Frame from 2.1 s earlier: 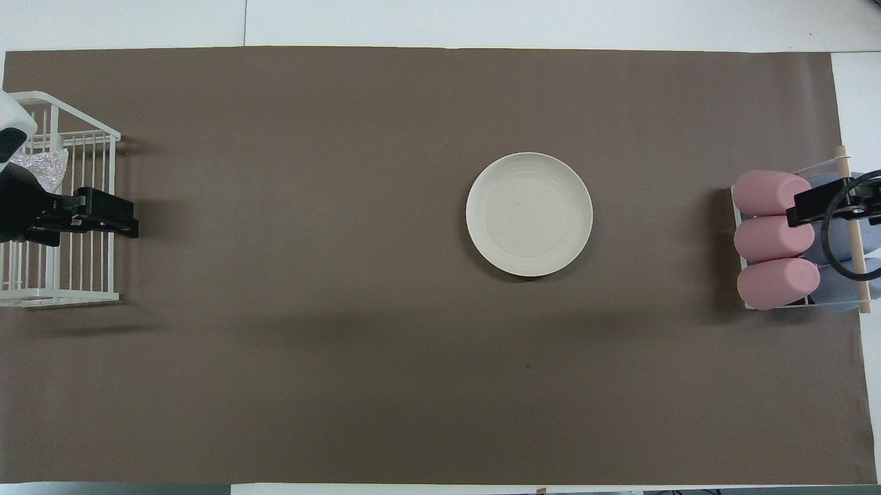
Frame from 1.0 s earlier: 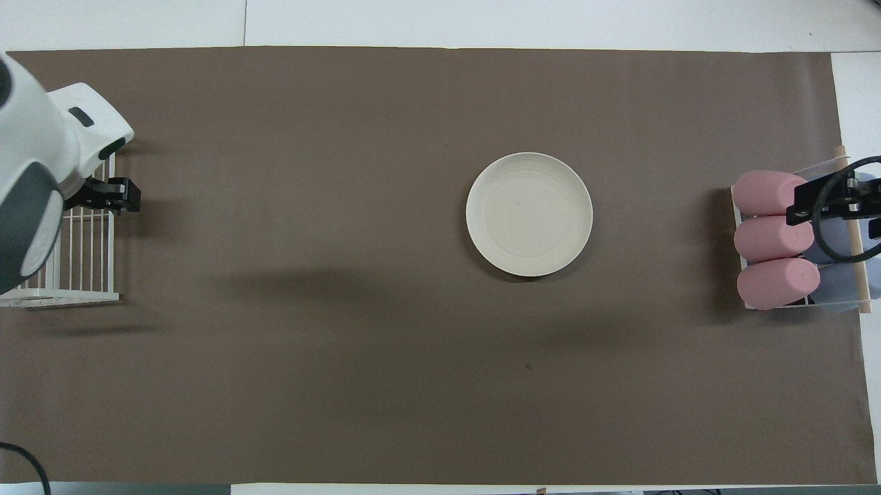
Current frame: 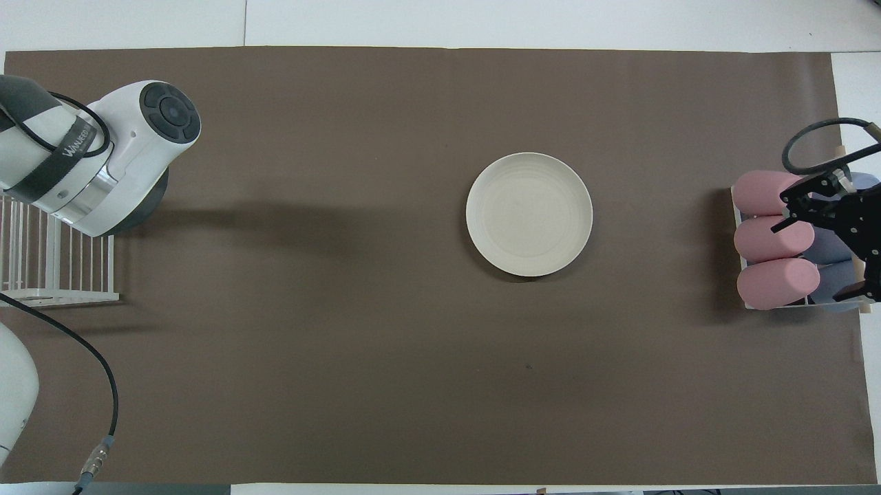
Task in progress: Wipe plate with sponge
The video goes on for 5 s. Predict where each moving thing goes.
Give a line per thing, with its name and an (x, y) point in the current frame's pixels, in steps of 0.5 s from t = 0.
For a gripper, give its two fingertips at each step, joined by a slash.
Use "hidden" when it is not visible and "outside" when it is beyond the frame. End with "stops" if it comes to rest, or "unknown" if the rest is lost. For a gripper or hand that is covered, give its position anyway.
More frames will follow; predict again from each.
silver mesh sponge: hidden hidden hidden (142, 216) (224, 229) (332, 274) (401, 311) (431, 326) stops
robot's left gripper: (75, 175)/(7, 153) (44, 165)/(39, 163) (52, 161)/(49, 160) (138, 189)/(135, 190) (216, 200)/(214, 202) (302, 251)/(301, 253) (373, 296)/(373, 298) (403, 311)/(403, 312) stops
robot's right gripper: (839, 290)/(780, 228) (801, 304)/(760, 233) (783, 315)/(747, 244) (760, 318)/(727, 246) (686, 311)/(663, 237) (639, 297)/(621, 222) (583, 308)/(572, 231) (478, 339)/(474, 263) (457, 355)/(453, 282) (444, 344)/(441, 304) (441, 327)/(441, 319)

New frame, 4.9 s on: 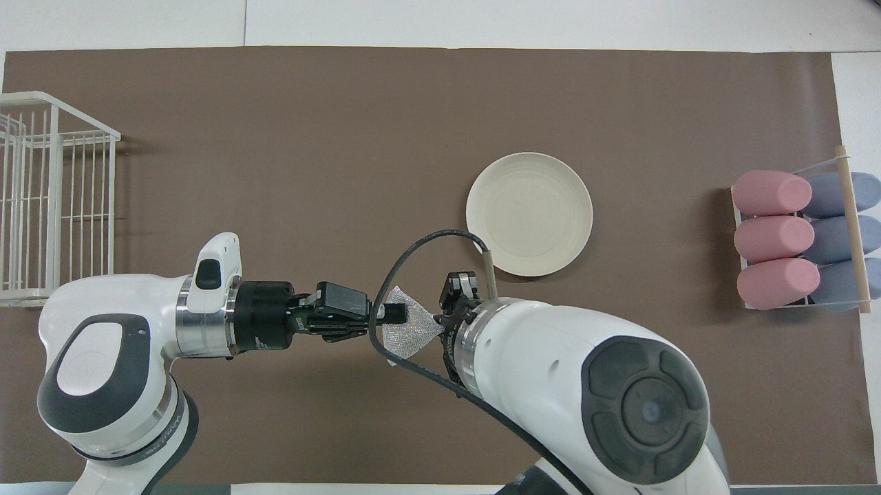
silver mesh sponge: (428, 325) (432, 322) (488, 247) (491, 243) (510, 240) (521, 234) (512, 233) (512, 231) (495, 235) (492, 241) (506, 249)
robot's left gripper: (404, 311)/(404, 312) (401, 304)/(398, 321) (393, 299)/(391, 324) (358, 298)/(344, 317) (276, 299)/(244, 308) (208, 297)/(160, 296) (199, 296)/(150, 296) (198, 296)/(149, 295) (198, 295)/(149, 295) (198, 294)/(149, 294) (234, 283)/(197, 297)
robot's right gripper: (441, 327)/(441, 318) (444, 325)/(443, 318) (499, 244)/(498, 238) (501, 242)/(500, 237) (538, 230)/(537, 225) (533, 227)/(532, 222) (515, 226)/(514, 222) (550, 213)/(548, 209) (495, 230)/(494, 225) (496, 236)/(495, 231) (517, 245)/(515, 239)

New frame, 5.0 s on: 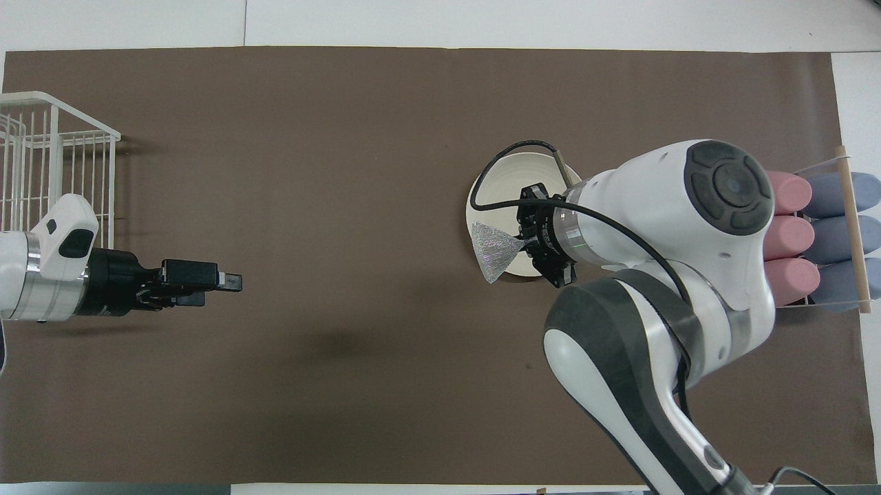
silver mesh sponge: (507, 249) (498, 281) (481, 302) (480, 302) (480, 302) (480, 302) (476, 300) (438, 290) (356, 273) (247, 262) (164, 253)
robot's left gripper: (235, 283)/(200, 297) (292, 260)/(277, 289) (361, 270)/(354, 303) (423, 284)/(413, 312) (462, 287)/(449, 314) (472, 296)/(470, 299) (467, 293)/(467, 295) (403, 283)/(401, 285) (316, 255)/(315, 257) (232, 241)/(229, 242) (113, 238)/(109, 239)
robot's right gripper: (518, 245)/(516, 239) (525, 272)/(524, 265) (502, 304)/(500, 296) (502, 303)/(501, 295) (503, 303)/(502, 295) (503, 302)/(502, 295) (528, 320)/(509, 269) (659, 290)/(601, 235) (796, 247)/(720, 222) (832, 228)/(755, 232) (868, 219)/(792, 220)

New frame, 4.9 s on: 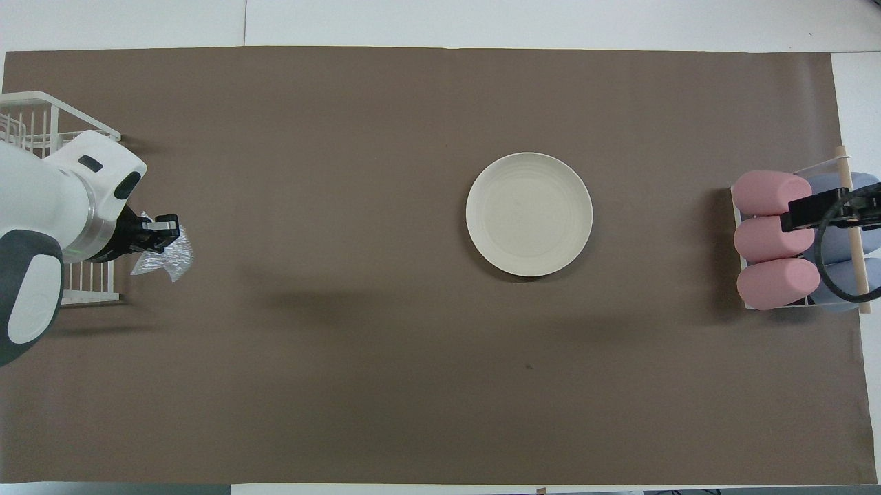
silver mesh sponge: (164, 253) hidden hidden hidden hidden hidden hidden hidden hidden (36, 165) (36, 165)
robot's left gripper: (153, 244)/(150, 245) outside outside (10, 164)/(5, 164) (23, 167)/(19, 167) (39, 166)/(8, 165) (63, 165)/outside (72, 166)/outside (119, 175)/(45, 195) (128, 234)/(54, 248) (146, 240)/(72, 250)
robot's right gripper: (862, 220)/(787, 222) (868, 220)/(791, 219) (874, 228)/(798, 226) outside/(803, 229) stops

